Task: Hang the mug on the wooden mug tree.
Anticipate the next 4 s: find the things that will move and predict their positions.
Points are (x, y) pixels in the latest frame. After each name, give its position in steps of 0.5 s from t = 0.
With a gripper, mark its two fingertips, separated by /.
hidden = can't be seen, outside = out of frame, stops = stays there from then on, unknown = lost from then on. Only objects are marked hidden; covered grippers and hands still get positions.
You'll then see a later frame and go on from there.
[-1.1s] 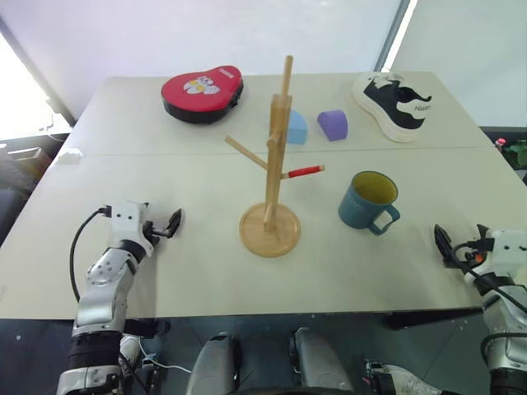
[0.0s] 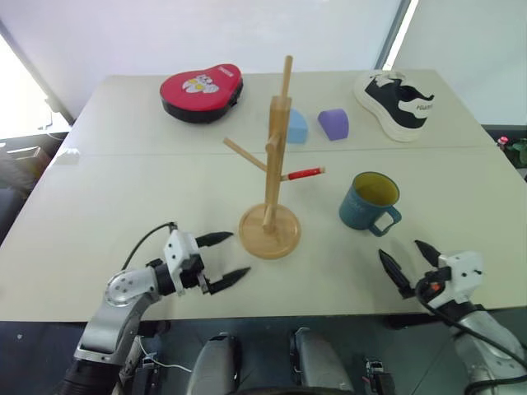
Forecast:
teal mug with yellow-green interior: (371, 202) (373, 202) (376, 203) (364, 208) (342, 217) (332, 204) (318, 200) (309, 203) (306, 205)
left gripper: (234, 234)/(251, 267) (256, 247)/(268, 288) (256, 248)/(269, 289) (242, 238)/(257, 276) (223, 221)/(240, 255) (215, 209)/(234, 242) (213, 195)/(233, 229) (211, 185)/(233, 220) (203, 184)/(227, 214)
right gripper: (379, 249)/(414, 240) (381, 230)/(420, 225) (390, 220)/(411, 218) (375, 205)/(382, 202) (347, 188)/(350, 183) (332, 169)/(334, 163) (315, 163)/(316, 157) (314, 164)/(316, 154) (343, 157)/(352, 133)

